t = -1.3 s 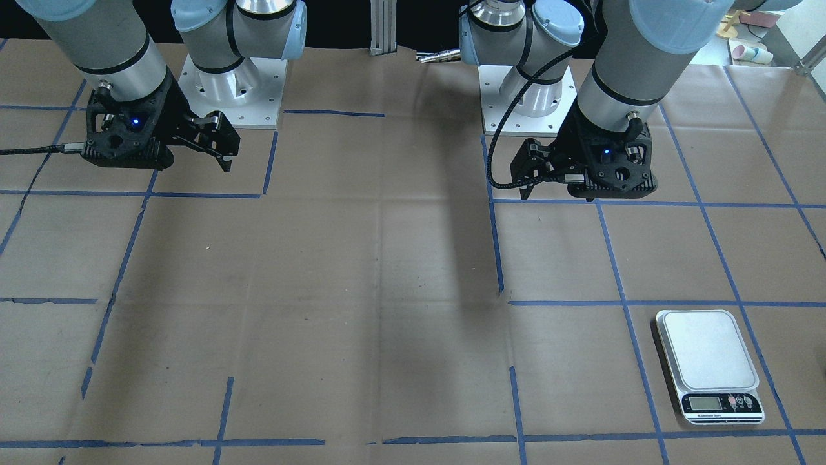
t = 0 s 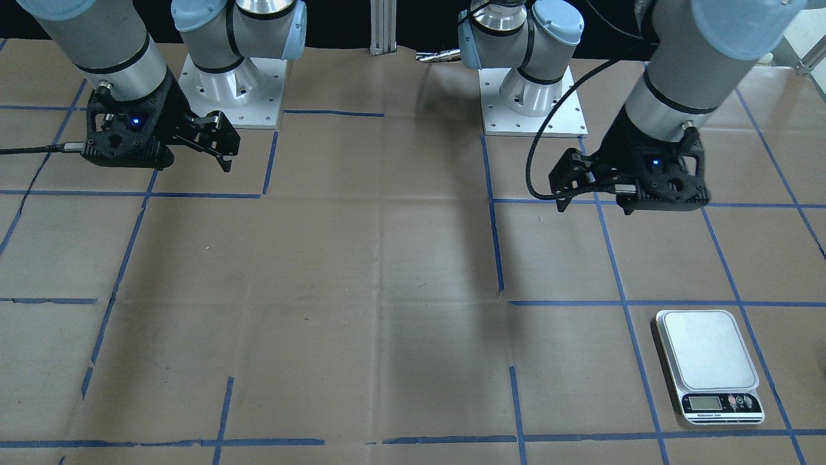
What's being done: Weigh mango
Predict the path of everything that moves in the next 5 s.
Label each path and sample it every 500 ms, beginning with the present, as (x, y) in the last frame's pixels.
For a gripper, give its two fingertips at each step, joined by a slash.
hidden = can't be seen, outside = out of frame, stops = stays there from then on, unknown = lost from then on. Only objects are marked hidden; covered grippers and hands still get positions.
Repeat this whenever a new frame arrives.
red-yellow mango: hidden hidden hidden hidden hidden hidden hidden hidden (748, 350) (738, 352) (728, 353)
robot's left gripper: (663, 221)/(604, 218) (825, 253)/(768, 247) outside outside outside outside outside outside/(813, 346) (747, 351)/(714, 351) (731, 357)/(694, 357) (775, 356)/(724, 357)

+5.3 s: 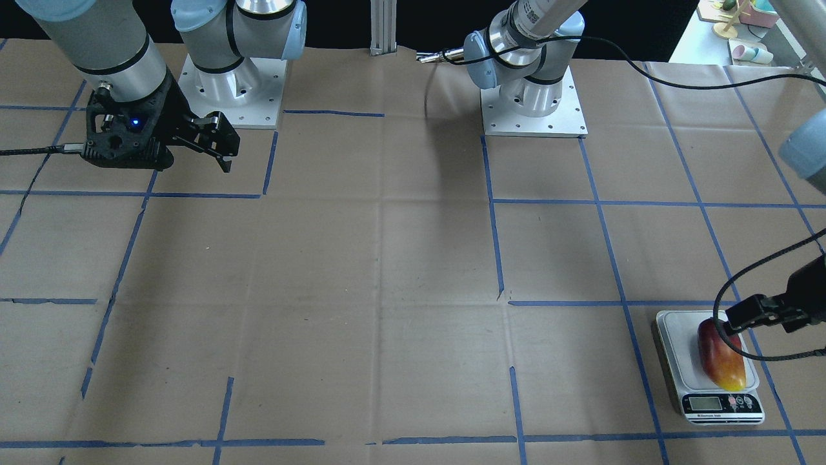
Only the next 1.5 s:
robot's left gripper: (771, 316)/(717, 320) (679, 252)/(619, 257) (588, 215)/(525, 215) (579, 199)/(517, 196)

